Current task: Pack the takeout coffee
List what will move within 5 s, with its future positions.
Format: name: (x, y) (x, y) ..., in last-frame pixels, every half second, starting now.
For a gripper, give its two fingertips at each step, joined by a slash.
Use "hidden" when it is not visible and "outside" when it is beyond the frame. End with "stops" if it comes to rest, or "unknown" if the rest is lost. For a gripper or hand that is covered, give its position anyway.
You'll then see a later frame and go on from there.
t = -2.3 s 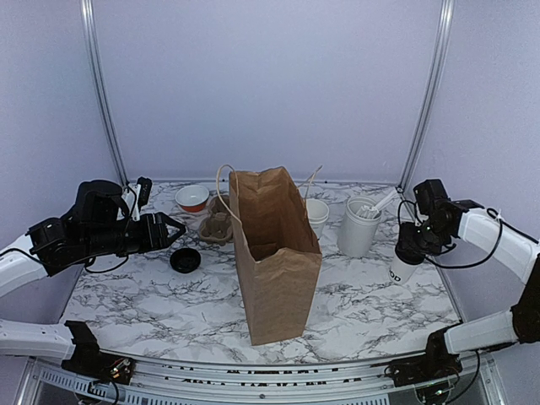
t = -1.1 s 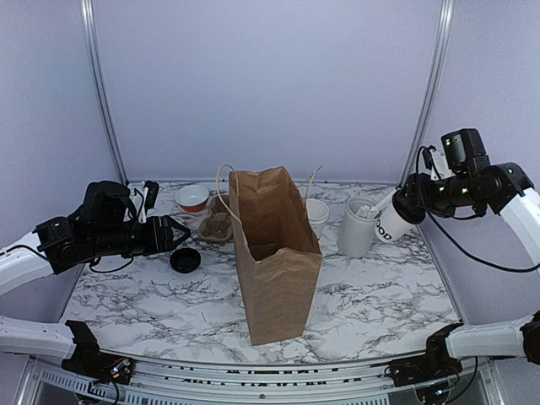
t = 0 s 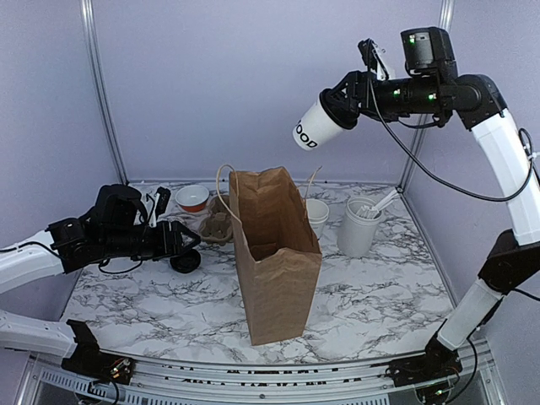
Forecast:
white coffee cup with black lid: (322, 121) (293, 132) (278, 175) (281, 194) (276, 206) (274, 214) (278, 225) (288, 230) (298, 243) hidden hidden
brown paper bag: (273, 255) (273, 255) (273, 255) (273, 255) (273, 255) (274, 255) (278, 255) (292, 256) stops
robot's left gripper: (183, 244)/(199, 240) (195, 268)/(210, 265) (202, 286)/(218, 284) (207, 295)/(222, 295) (213, 311)/(227, 312) (219, 322)/(234, 325) (238, 321)/(252, 325) (253, 319)/(267, 324) (242, 300)/(256, 305) (231, 225)/(242, 224) (235, 185)/(246, 176)
robot's right gripper: (327, 98)/(349, 106) (297, 105)/(322, 110) (275, 151)/(302, 151) (278, 171)/(306, 170) (272, 181)/(300, 178) (267, 190)/(296, 186) (267, 204)/(295, 197) (274, 205)/(302, 197) (278, 227)/(304, 216) (279, 236)/(305, 225) (279, 237)/(304, 225)

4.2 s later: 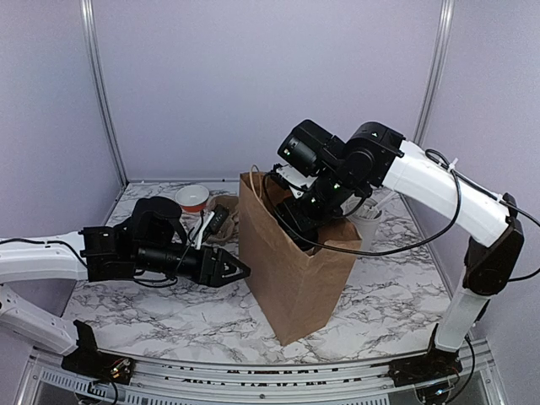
brown paper bag: (295, 256) (295, 256) (295, 256) (294, 256) (300, 256) (305, 255) (306, 255) (309, 254) (314, 256) (315, 257) (308, 257)
robot's left gripper: (235, 269)/(249, 272) (228, 193)/(237, 187) (245, 185)/(255, 178) (248, 186)/(248, 186) (236, 192)/(236, 192) (236, 195)/(236, 195) (232, 196)/(232, 196) (232, 196)/(232, 196) (230, 195)/(230, 195) (231, 196)/(231, 196) (222, 192)/(222, 192)
robot's right gripper: (280, 235)/(305, 223) (279, 236)/(304, 225) (277, 237)/(302, 225) (274, 236)/(298, 224) (283, 254)/(306, 242) (289, 259)/(312, 246) (292, 268)/(316, 256) (297, 282)/(321, 271) (297, 288)/(321, 277) (295, 293)/(319, 282) (289, 291)/(312, 280)

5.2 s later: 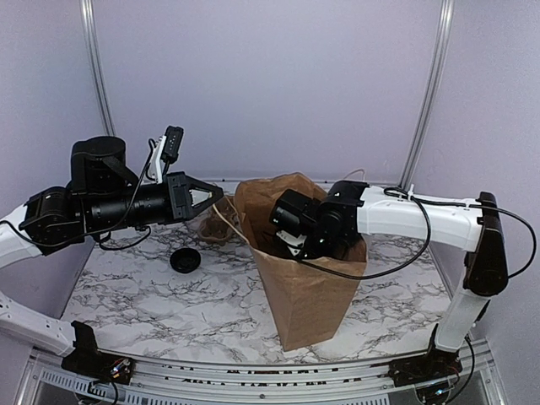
brown paper bag: (302, 256) (300, 254) (299, 254) (297, 257) (297, 258) (297, 258) (297, 258) (297, 258) (271, 247) (259, 241) (259, 241)
robot's left gripper: (220, 192)/(220, 192) (220, 185)/(220, 185) (223, 187)/(223, 187) (230, 192)/(230, 192) (232, 193)/(232, 193) (231, 193)/(231, 193) (229, 192)/(232, 191) (228, 186)/(240, 183) (210, 176)/(229, 171) (204, 178)/(224, 173) (173, 172)/(193, 164)
robot's right gripper: (286, 291)/(309, 279) (281, 288)/(305, 275) (279, 292)/(307, 276) (275, 285)/(305, 269) (271, 274)/(302, 258) (268, 260)/(301, 244) (262, 230)/(297, 217) (248, 191)/(283, 181) (270, 131)/(303, 129) (275, 129)/(307, 128) (371, 151)/(397, 159)

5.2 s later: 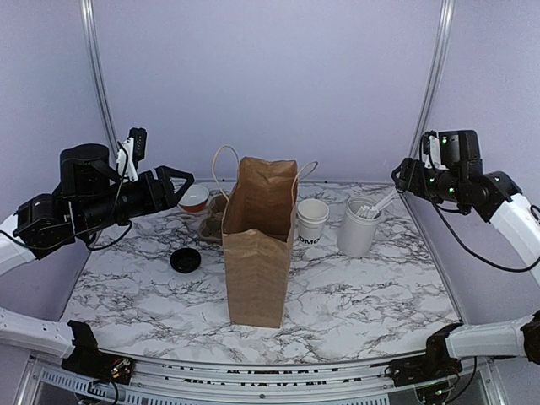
robot's left gripper: (171, 185)/(192, 178) (167, 197)/(187, 189) (166, 201)/(186, 194) (167, 205)/(188, 198) (168, 208)/(188, 201) stops
robot's right gripper: (393, 174)/(414, 183) (398, 193)/(411, 202) (390, 198)/(399, 204) (382, 205)/(390, 211) (383, 195)/(387, 197) (382, 197)/(387, 199) (377, 194)/(383, 197) (375, 185)/(381, 189) (371, 195)/(377, 198) (373, 196)/(373, 197) (376, 184)/(376, 184)

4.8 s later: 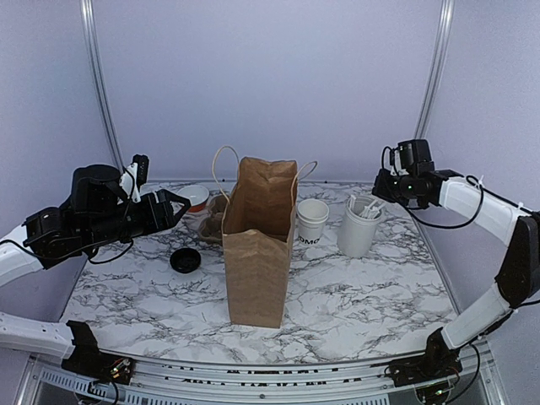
white wrapped straw: (369, 209) (371, 207) (373, 199) (375, 186) (377, 173) (358, 140) (322, 116) hidden hidden hidden hidden
robot's left gripper: (169, 210)/(189, 203) (170, 211)/(189, 204) (171, 211)/(190, 204) (171, 212)/(191, 205) (171, 212)/(191, 205) (171, 212)/(191, 205) (171, 212)/(191, 205) (171, 211)/(191, 204) (171, 211)/(191, 204) (167, 209)/(188, 202) (146, 203)/(174, 191)
robot's right gripper: (375, 189)/(375, 189) (379, 182)/(379, 182) (381, 172)/(381, 172) (384, 166)/(384, 166) (387, 146)/(387, 147) (375, 108)/(375, 108) (339, 83)/(339, 83) (294, 124)/(303, 123) (293, 122)/(312, 120) (317, 149)/(350, 147) (390, 202)/(422, 209)

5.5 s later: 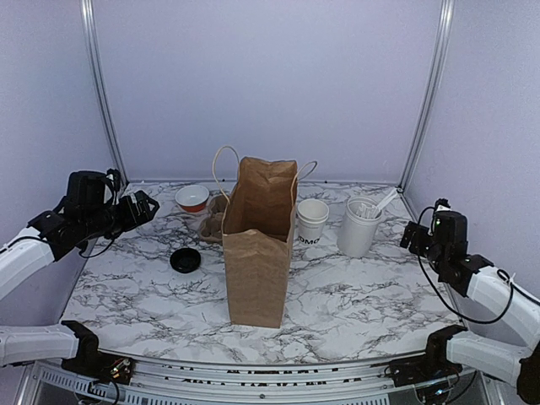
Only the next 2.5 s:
robot's left gripper: (131, 219)/(157, 205) (122, 233)/(145, 216) (104, 232)/(130, 216) (88, 237)/(115, 225) (93, 239)/(120, 231) (96, 226)/(124, 219)
robot's right gripper: (407, 228)/(437, 238) (419, 232)/(447, 243) (401, 233)/(429, 236) (397, 222)/(426, 224) stops

